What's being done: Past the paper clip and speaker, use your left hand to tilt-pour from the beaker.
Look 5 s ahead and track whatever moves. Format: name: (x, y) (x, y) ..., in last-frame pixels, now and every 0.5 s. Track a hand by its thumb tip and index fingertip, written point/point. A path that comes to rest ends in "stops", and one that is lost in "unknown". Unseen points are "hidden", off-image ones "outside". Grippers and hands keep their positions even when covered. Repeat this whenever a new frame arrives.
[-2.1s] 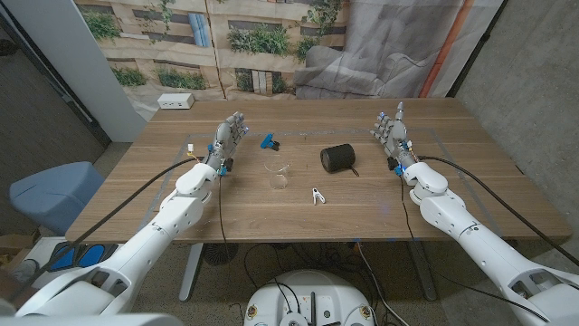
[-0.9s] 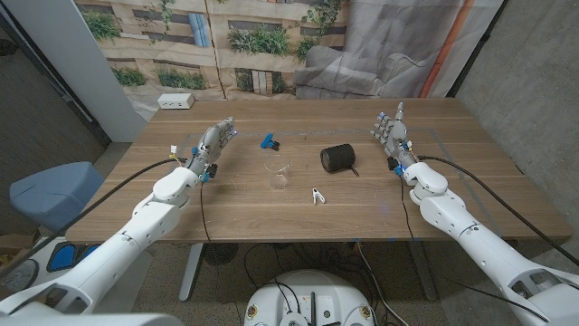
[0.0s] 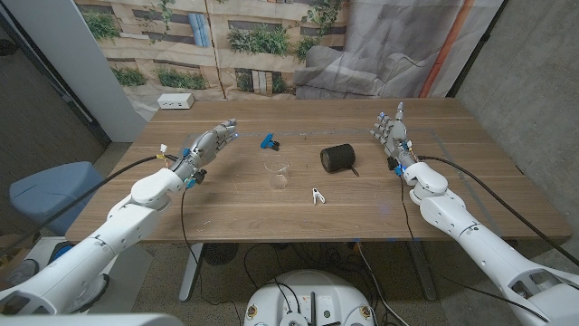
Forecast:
left robot hand: (234, 120)/(234, 124) (239, 125)/(238, 128) (243, 131)/(243, 127) (249, 151)/(252, 131) (258, 161)/(263, 137) (266, 169)/(273, 142) (269, 172)/(277, 146) (272, 175)/(281, 150) (274, 177)/(284, 153) (275, 179)/(285, 156) (278, 180)/(288, 159)

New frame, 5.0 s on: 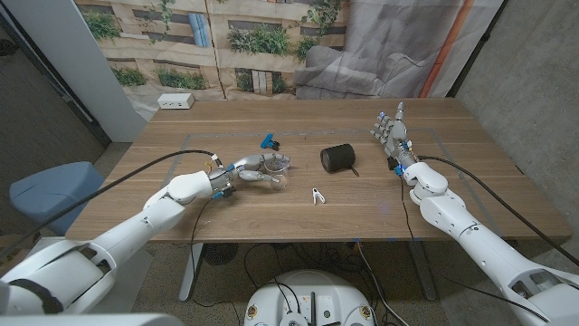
clear plastic beaker: (278, 172) (279, 172) (280, 172) (281, 171) (280, 162) (278, 155) (275, 150) (273, 148) stops
left robot hand: (278, 180)/(288, 159) (280, 181)/(287, 159) (282, 181)/(286, 158) (284, 180)/(285, 157) (283, 174)/(283, 149) (281, 168)/(281, 141) (276, 164)/(279, 137) (272, 163)/(277, 136) (268, 164)/(276, 137) (266, 165)/(277, 139) (263, 167)/(278, 141)

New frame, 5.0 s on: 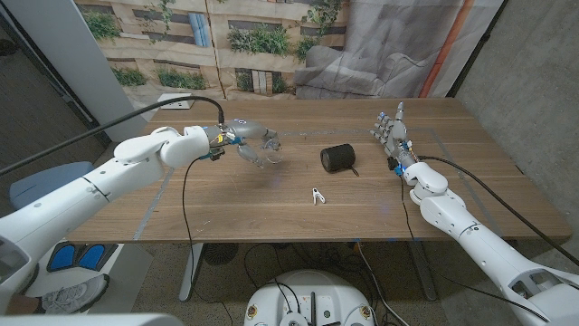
robot's left hand: (271, 156) (269, 158) (265, 158) (263, 158) (262, 156) (256, 152) (256, 152) (256, 154) (259, 155) (263, 155) (268, 157)

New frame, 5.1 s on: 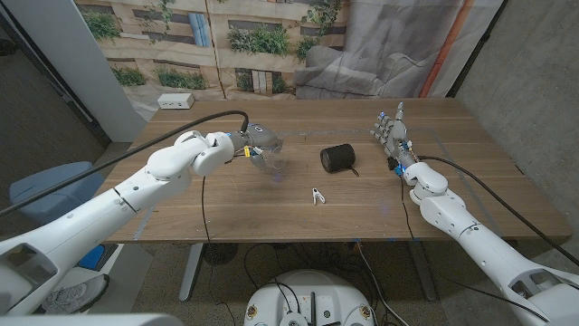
clear plastic beaker: (273, 158) (276, 155) (274, 154) (272, 156) (272, 157) (274, 160) (277, 164) (279, 168) stops
left robot hand: (266, 169)/(280, 147) (271, 167)/(281, 142) (273, 165)/(278, 138) (274, 165)/(274, 137) (275, 167)/(272, 137) (278, 169)/(273, 141) (282, 172)/(275, 147) (286, 175)/(276, 152) (288, 177)/(276, 154) stops

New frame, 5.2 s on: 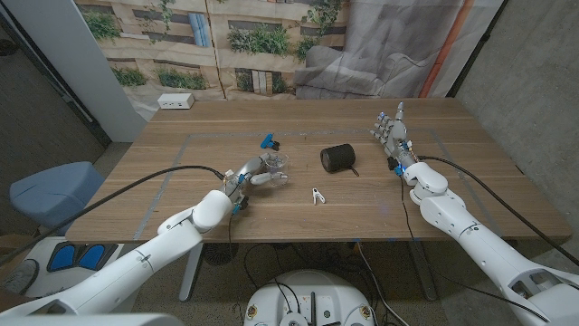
left robot hand: (287, 177)/(274, 157) (288, 176)/(275, 156) (288, 177)/(276, 156) (287, 178)/(276, 154) (286, 178)/(276, 151) (287, 176)/(277, 148) (286, 175)/(278, 148) (283, 168)/(276, 143) (277, 155)/(268, 133) (268, 143)/(258, 128) (261, 134)/(254, 125)

